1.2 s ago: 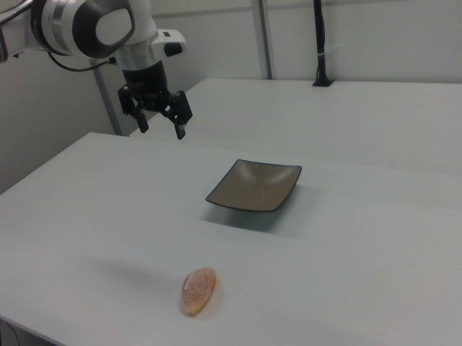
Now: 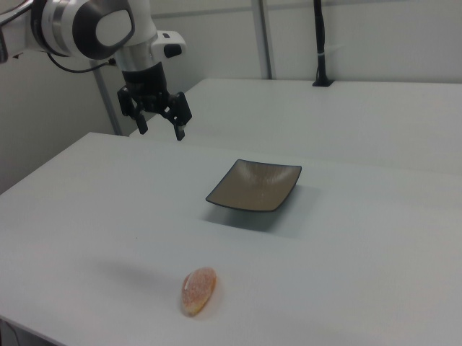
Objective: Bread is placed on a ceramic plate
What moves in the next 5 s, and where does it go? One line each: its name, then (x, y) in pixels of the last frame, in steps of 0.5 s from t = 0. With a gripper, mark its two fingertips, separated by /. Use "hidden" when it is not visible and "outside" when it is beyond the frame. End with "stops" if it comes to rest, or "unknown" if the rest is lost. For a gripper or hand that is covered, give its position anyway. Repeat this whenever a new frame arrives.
oval bread roll: (199, 291) (199, 291) (199, 291) (199, 291) (199, 291) (199, 291) (199, 291) (199, 291) (197, 283) (195, 275) (193, 247)
gripper: (181, 139)/(147, 133) (180, 153)/(146, 146) (193, 182)/(159, 176) (190, 228)/(156, 222) (195, 257)/(158, 253) (203, 272)/(168, 270) (210, 279)/(175, 278) (215, 285)/(180, 283) (212, 288)/(186, 287) (201, 288)/(192, 287) (199, 239)/(191, 238)

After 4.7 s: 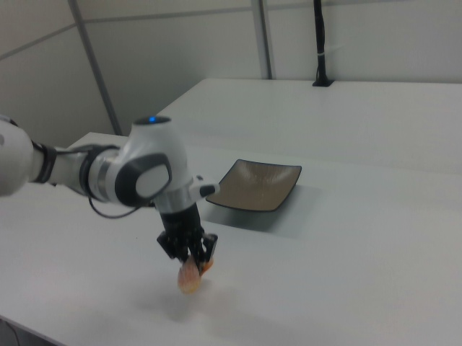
oval bread roll: (195, 272) (192, 234) (190, 196) (188, 158) (217, 162) (247, 166) (250, 173) (252, 180) (253, 187) stops
gripper: (201, 274)/(193, 273) (195, 216)/(187, 215) (189, 176)/(180, 175) (195, 159)/(186, 158) (233, 148)/(223, 147) (256, 163)/(245, 162) (260, 179)/(247, 178) (266, 180)/(240, 180) (264, 163)/(236, 163) (242, 142)/(210, 141) (203, 139)/(169, 132)

